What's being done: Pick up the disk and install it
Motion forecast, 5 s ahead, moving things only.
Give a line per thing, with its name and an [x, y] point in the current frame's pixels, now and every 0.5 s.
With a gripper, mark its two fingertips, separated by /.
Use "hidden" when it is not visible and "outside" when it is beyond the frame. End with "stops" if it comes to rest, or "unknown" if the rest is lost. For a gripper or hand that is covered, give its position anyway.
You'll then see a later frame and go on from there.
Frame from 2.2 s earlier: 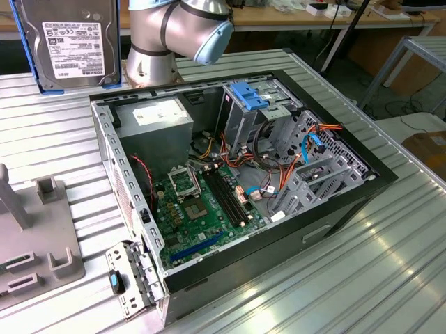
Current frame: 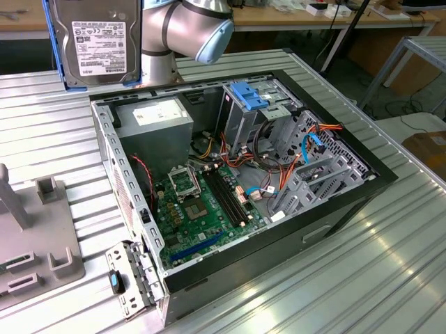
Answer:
hard disk in blue caddy: [95, 30] [107, 29] [118, 28] [124, 28] [128, 27] [132, 27] [137, 27] [145, 26] [152, 26] [157, 26] [161, 28]

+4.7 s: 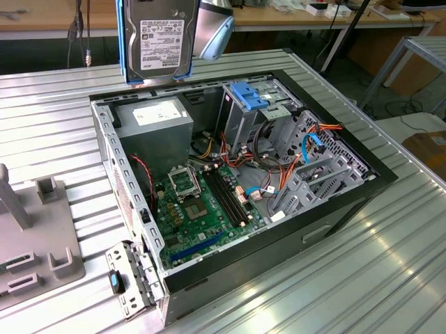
hard disk in blue caddy: [159, 26] [162, 30] [167, 37] [174, 46] [182, 58] [192, 72] [203, 90] [215, 106] [237, 107] [259, 104] [278, 101]
gripper: outside outside/[148, 1] outside/[154, 9] [154, 8]/[162, 20] [161, 18]/[169, 31] [172, 36]/[182, 50] [183, 51]/[193, 66] [195, 70]/[207, 86] [209, 73]/[221, 90] [249, 69]/[261, 84] [278, 65]/[291, 79]

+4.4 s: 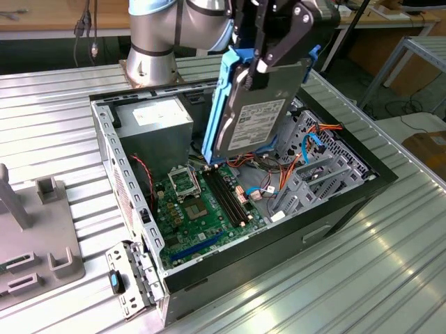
hard disk in blue caddy: [256, 105] [274, 101] [293, 98] [311, 94] [328, 91] [340, 93] [348, 104] [350, 111] [348, 117] [344, 126] [341, 131]
gripper: [242, 70]/[254, 85] [274, 66]/[287, 80] [296, 63]/[309, 76] [314, 60]/[328, 73] [332, 58]/[346, 71] [346, 62]/[360, 75] [355, 70]/[370, 83] [359, 81]/[374, 94] [357, 85]/[372, 99] [353, 96]/[366, 109] [349, 102]/[362, 116]

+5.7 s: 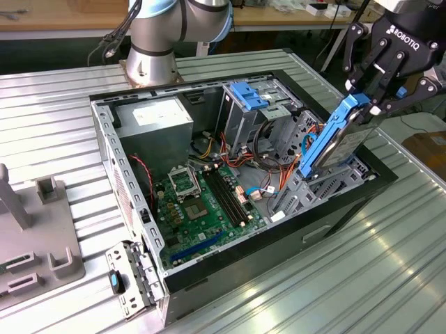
hard disk in blue caddy: [340, 134] [339, 135] [339, 136] [338, 136] [336, 138] [334, 142] [330, 147] [326, 153] [320, 164] [316, 169] [305, 187]
gripper: [348, 106]/[361, 119] [347, 107]/[360, 120] [347, 107]/[360, 120] [346, 108]/[359, 120] [344, 111]/[357, 123] [341, 115]/[354, 128] [338, 120]/[351, 133] [334, 127]/[346, 140] [327, 140]/[338, 152] [323, 147]/[334, 159] [320, 144]/[337, 162]

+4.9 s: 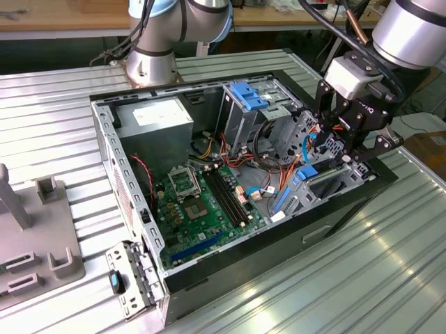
gripper: [321, 145]/[336, 161] [321, 144]/[337, 162] [327, 141]/[343, 159] [321, 143]/[337, 160] [321, 143]/[337, 160] [321, 143]/[337, 160] [322, 143]/[337, 160] [324, 138]/[340, 155] [331, 131]/[346, 147] [333, 130]/[349, 145] [338, 128]/[355, 143]

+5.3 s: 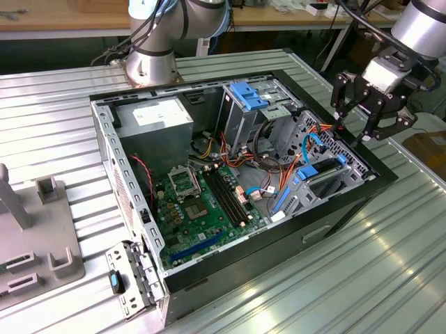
gripper: [337, 128]/[355, 142] [336, 129]/[355, 141] [337, 129]/[356, 141] [336, 127]/[356, 139] [339, 126]/[358, 136] [337, 126]/[357, 136] [336, 126]/[356, 134] [343, 129]/[349, 132] [344, 130]/[347, 131] [342, 131]/[345, 132] [339, 132]/[342, 133]

